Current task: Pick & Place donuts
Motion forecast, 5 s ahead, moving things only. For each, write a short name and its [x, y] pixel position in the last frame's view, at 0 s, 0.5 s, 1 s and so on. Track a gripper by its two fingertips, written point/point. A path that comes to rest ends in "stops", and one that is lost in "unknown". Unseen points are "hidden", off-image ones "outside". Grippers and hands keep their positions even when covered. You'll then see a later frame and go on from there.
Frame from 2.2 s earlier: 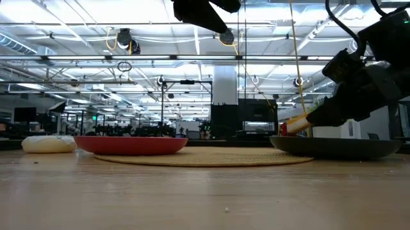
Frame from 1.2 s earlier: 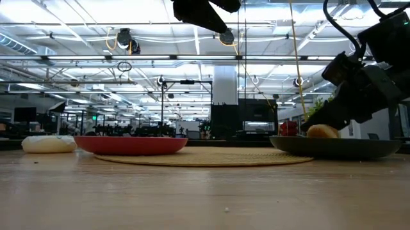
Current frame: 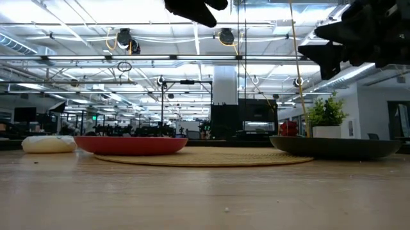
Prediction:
robot's left gripper: [218, 26]/[227, 10] [200, 34]/[208, 20] [164, 44]/[165, 24] [145, 75]/[149, 46] [139, 90]/[140, 68] [68, 110]/[86, 110] [45, 118]/[70, 124] [30, 128]/[51, 140] [30, 138]/[37, 153] [43, 141]/[46, 154] [38, 142]/[43, 154]
robot's right gripper: [311, 37]/[299, 52] [329, 47]/[315, 60] [335, 58]/[322, 68] [330, 38]/[318, 51] stops

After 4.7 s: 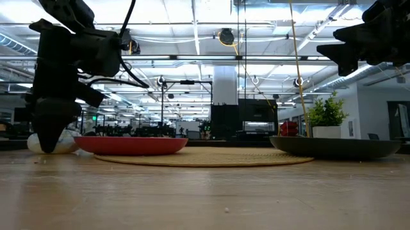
white-frosted donut: [54, 142] [53, 142] [56, 130] [66, 119] [103, 119] [145, 114] [136, 124] [107, 132] [110, 132] [112, 132] [114, 135]
robot's left gripper: [40, 141]/[44, 154] [37, 143]/[42, 153] [41, 139]/[45, 146] [51, 124]/[63, 124] [112, 119]/[125, 109] [136, 124]/[147, 118] [127, 134]/[133, 129] [97, 140]/[103, 139] [109, 139]/[114, 136] [97, 140]/[106, 139] [98, 140]/[109, 139]

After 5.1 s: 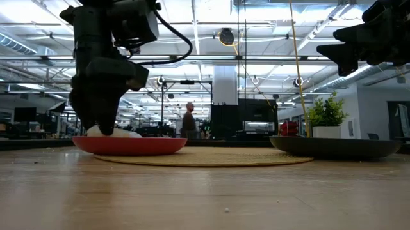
yellow donut with blue drizzle: hidden hidden hidden hidden hidden hidden hidden hidden hidden [111, 134] [130, 115]
robot's left gripper: [96, 141]/[106, 138] [88, 137]/[98, 130] [96, 122]/[112, 120] [95, 111]/[118, 115] [91, 114]/[114, 117] [91, 132]/[113, 134] [87, 140]/[109, 144] [85, 139]/[108, 144] [85, 140]/[108, 144] [92, 141]/[106, 143] [126, 120]/[136, 117]

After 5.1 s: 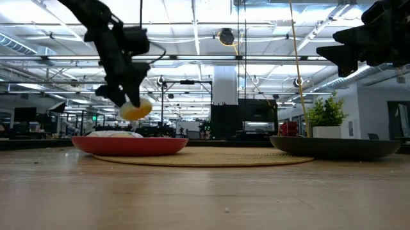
yellow donut with blue drizzle: [136, 109] [134, 101] [122, 115] [118, 133] [113, 133] stops
robot's left gripper: [131, 114]/[140, 110] [129, 106]/[135, 102] [116, 118]/[123, 117] [109, 137]/[115, 140] [101, 138]/[112, 140] [96, 140]/[109, 140] [99, 135]/[112, 134] [115, 111]/[129, 106] [131, 106]/[149, 105] [160, 119]/[174, 118] [156, 131]/[171, 133]

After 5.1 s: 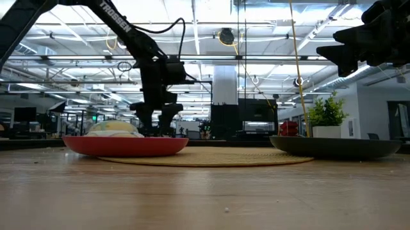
chocolate-frosted donut: hidden hidden hidden hidden hidden hidden hidden [193, 103] [209, 80] [217, 72] [218, 65]
robot's left gripper: [153, 132]/[167, 135] [149, 137]/[167, 138] [151, 143]/[168, 144] [152, 142]/[165, 144] [154, 142]/[164, 144] [154, 142]/[165, 144] [163, 137]/[172, 138] [189, 105]/[197, 103] [204, 84]/[210, 80] [211, 77]/[217, 71] [213, 70]/[217, 63]

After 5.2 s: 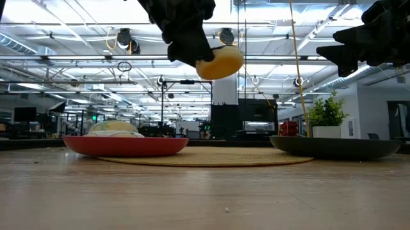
chocolate-frosted donut: [219, 63] [211, 59] [207, 56] [208, 56] [207, 60] [206, 65] [211, 64] [235, 41] [245, 23] [225, 48] [205, 72]
robot's left gripper: [210, 71]/[214, 62] [198, 72]/[201, 61] [196, 67]/[199, 53] [196, 67]/[199, 53] [201, 66]/[200, 66] [201, 60]/[195, 71] [201, 63]/[194, 74] [229, 44]/[237, 36] [238, 35]/[250, 14] [238, 34]/[250, 15] [215, 63]/[225, 54]

